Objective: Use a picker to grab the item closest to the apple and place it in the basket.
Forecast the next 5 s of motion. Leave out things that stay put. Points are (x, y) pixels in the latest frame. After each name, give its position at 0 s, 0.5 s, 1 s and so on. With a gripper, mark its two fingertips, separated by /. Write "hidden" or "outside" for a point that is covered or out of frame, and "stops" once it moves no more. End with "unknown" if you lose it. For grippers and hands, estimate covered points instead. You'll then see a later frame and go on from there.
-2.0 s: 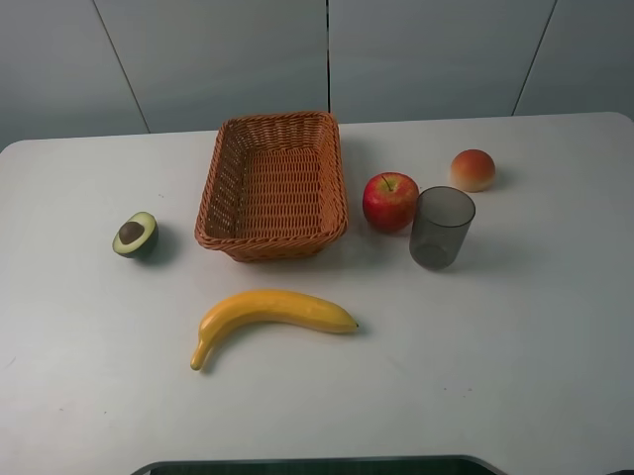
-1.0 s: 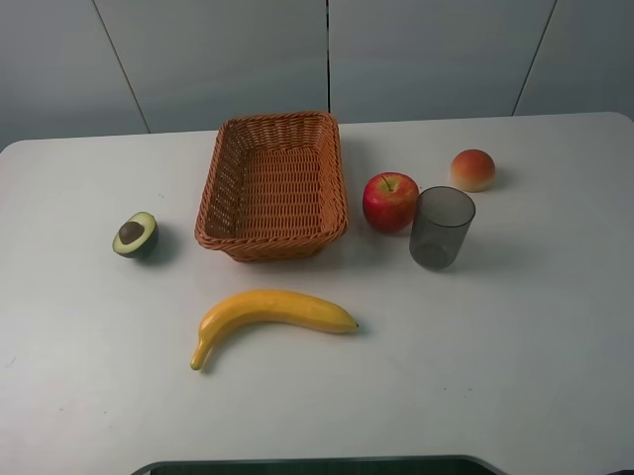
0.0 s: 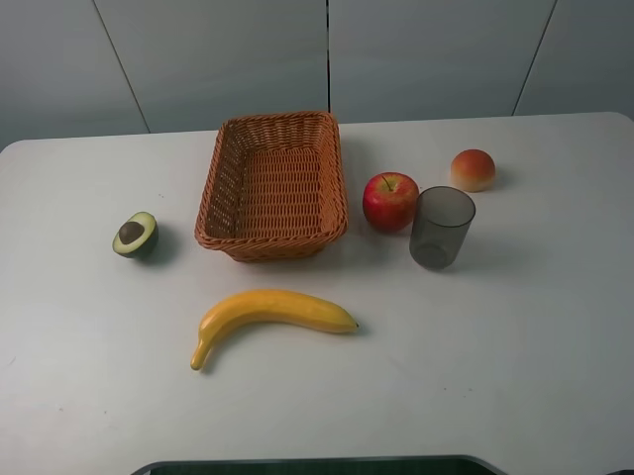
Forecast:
translucent gray cup: (442, 227) (442, 227) (442, 227) (442, 227) (442, 227) (442, 227) (442, 227) (442, 227) (443, 226) (445, 225) (448, 207)
black robot gripper: outside outside outside (500, 226)/(574, 225) (438, 264)/(493, 253) (426, 270)/(473, 259) (423, 271)/(465, 260) (423, 268)/(461, 256) (425, 262)/(462, 247) (425, 259)/(462, 242) (427, 243)/(465, 226)

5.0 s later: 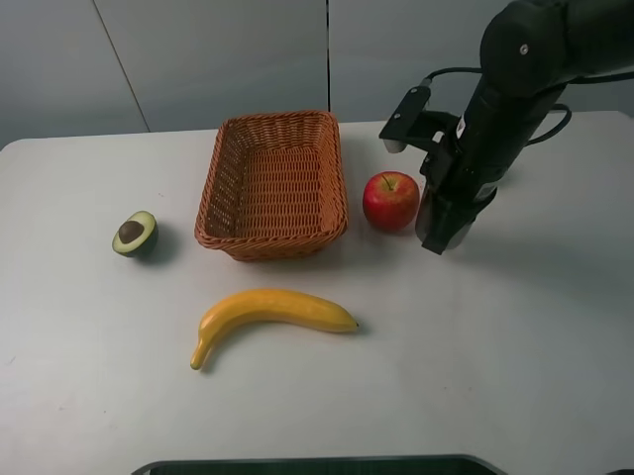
translucent gray cup: (448, 207) (449, 153) (362, 122) (301, 119) (284, 131) (278, 149) (274, 158) stops
black robot gripper: (427, 243)/(465, 226) (416, 175)/(463, 159) (332, 143)/(376, 123) (272, 144)/(316, 121) (255, 160)/(300, 135) (248, 181)/(298, 149) (239, 183)/(301, 129) (233, 140)/(301, 91) (300, 103)/(376, 73) (460, 108)/(542, 92) (571, 126)/(632, 111)

